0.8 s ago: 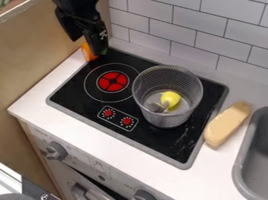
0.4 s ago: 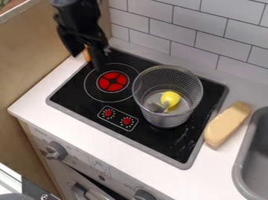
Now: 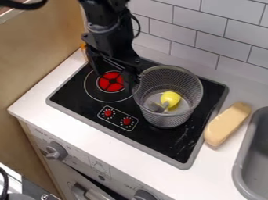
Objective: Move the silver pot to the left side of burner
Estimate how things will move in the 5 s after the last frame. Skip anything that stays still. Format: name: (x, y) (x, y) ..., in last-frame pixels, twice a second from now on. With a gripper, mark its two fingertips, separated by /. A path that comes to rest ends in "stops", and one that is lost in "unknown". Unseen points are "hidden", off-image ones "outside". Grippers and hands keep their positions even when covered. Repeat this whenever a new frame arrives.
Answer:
silver mesh pot: (167, 96) (167, 96) (167, 96) (165, 96) (163, 95) (161, 95) (145, 83) (120, 66) (112, 62) (109, 63) (107, 66)
black robot gripper: (98, 73)/(129, 92) (111, 76)/(142, 93) (121, 80)/(149, 93) (123, 83)/(144, 93) (126, 87)/(139, 94) (128, 89)/(134, 93) (115, 76)/(122, 79) (93, 57)/(99, 60) (87, 54)/(92, 57) (87, 56)/(91, 58) (86, 57)/(93, 61)

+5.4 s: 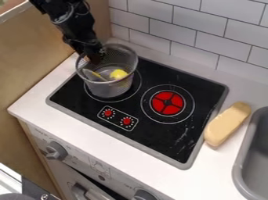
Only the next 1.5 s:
black robot gripper: (85, 58)/(96, 63) (73, 48)/(93, 58) (61, 38)/(81, 47) (48, 29)/(68, 41)

